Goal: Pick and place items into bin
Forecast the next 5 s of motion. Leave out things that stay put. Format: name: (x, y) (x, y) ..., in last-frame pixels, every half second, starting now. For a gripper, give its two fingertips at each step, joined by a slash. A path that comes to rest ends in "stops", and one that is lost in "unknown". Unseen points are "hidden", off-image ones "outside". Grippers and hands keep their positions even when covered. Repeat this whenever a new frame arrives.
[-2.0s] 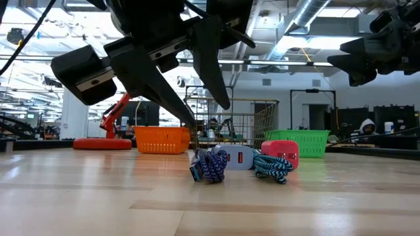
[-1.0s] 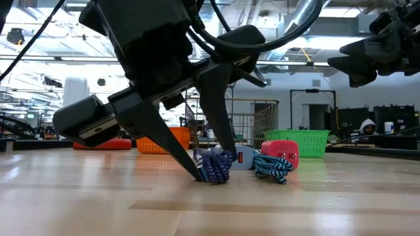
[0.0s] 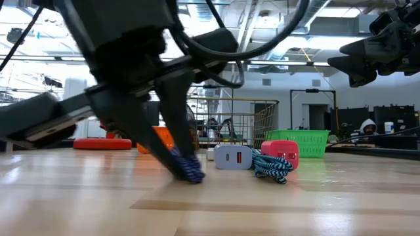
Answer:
purple braided cable: (187, 165) (172, 144) (186, 109) (199, 81) (215, 57) (232, 34) (228, 52) (230, 71) (233, 79) (237, 107) (249, 123)
robot's left gripper: (175, 180)/(171, 182) (177, 148)/(176, 149) (191, 120)/(191, 120) (206, 60)/(206, 60) (229, 1)/(229, 1) (250, 0)/(250, 0) (241, 30)/(241, 30) (244, 57)/(244, 57) (244, 58)/(244, 59) (242, 62)/(242, 63) (240, 65)/(241, 66)

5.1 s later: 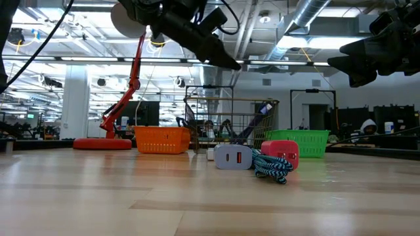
robot's left gripper: (239, 67)/(240, 68) (238, 73)/(235, 73) (235, 52)/(225, 51) (232, 33)/(218, 38) (246, 47)/(232, 52) (247, 98)/(226, 109) (223, 47)/(218, 39) outside outside outside outside

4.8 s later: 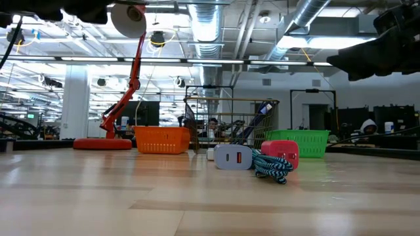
robot's right gripper: (339, 54)/(329, 60) (344, 10)/(331, 30) outside/(339, 5) outside/(336, 12) outside/(340, 5) outside outside/(273, 8) (269, 29)/(270, 52) (280, 47)/(291, 73) (292, 77)/(313, 104) (272, 116)/(298, 142)

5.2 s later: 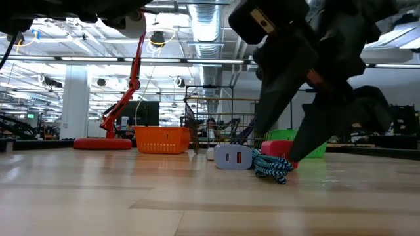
teal braided cable: (271, 167) (271, 167) (259, 167) (260, 168) (250, 153) (237, 85) (225, 38) (234, 60) (242, 75) (240, 93) (231, 137)
lavender USB charger: (234, 157) (234, 157) (231, 157) (220, 157) (178, 157) stops
robot's left gripper: outside outside outside outside outside outside outside outside outside (147, 1)/outside (147, 4)/outside
robot's right gripper: (265, 126)/(293, 150) (266, 136)/(292, 155) (253, 160)/(283, 181) (272, 175)/(283, 181) (277, 170)/(278, 170) (251, 74)/(251, 74) (236, 38)/(236, 38) (241, 66)/(241, 66) (252, 79)/(252, 79) (250, 77)/(251, 78) (248, 75)/(250, 78)

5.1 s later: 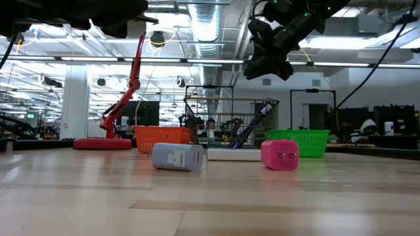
pink wall charger: (280, 155) (280, 155) (280, 155) (280, 155) (280, 155) (280, 155) (280, 155) (280, 155) (281, 153) (281, 146) (280, 92)
robot's right gripper: (247, 74)/(249, 77) (256, 63)/(255, 66) (278, 50)/(274, 54) (284, 71)/(279, 77) (288, 81)/(276, 92) (288, 107)/(274, 112) (278, 133)/(264, 135) (287, 140)/(271, 141) (287, 141)/(275, 142) (285, 132)/(274, 134) (284, 82)/(276, 86)

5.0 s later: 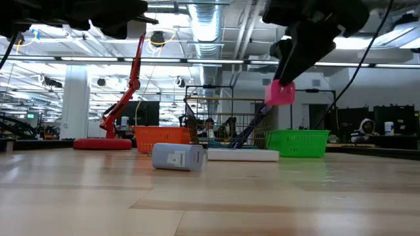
pink wall charger: (280, 92) (290, 99) (296, 103) (298, 106) (295, 106) (290, 105) hidden hidden hidden hidden hidden
robot's left gripper: (146, 4)/outside (146, 4)/outside (146, 4)/outside (146, 5)/outside (146, 6)/outside (146, 6)/outside (146, 6)/outside (146, 6)/outside (140, 4)/outside outside (151, 10)/(144, 1)
robot's right gripper: (284, 82)/(276, 86) (291, 90)/(288, 90) (298, 100)/(297, 100) (299, 101)/(298, 101) (295, 101)/(294, 100) (291, 100)/(291, 100) (289, 99)/(290, 99) (294, 100)/(294, 100) (305, 98)/(303, 99) (323, 90)/(315, 93) (314, 57)/(307, 61)

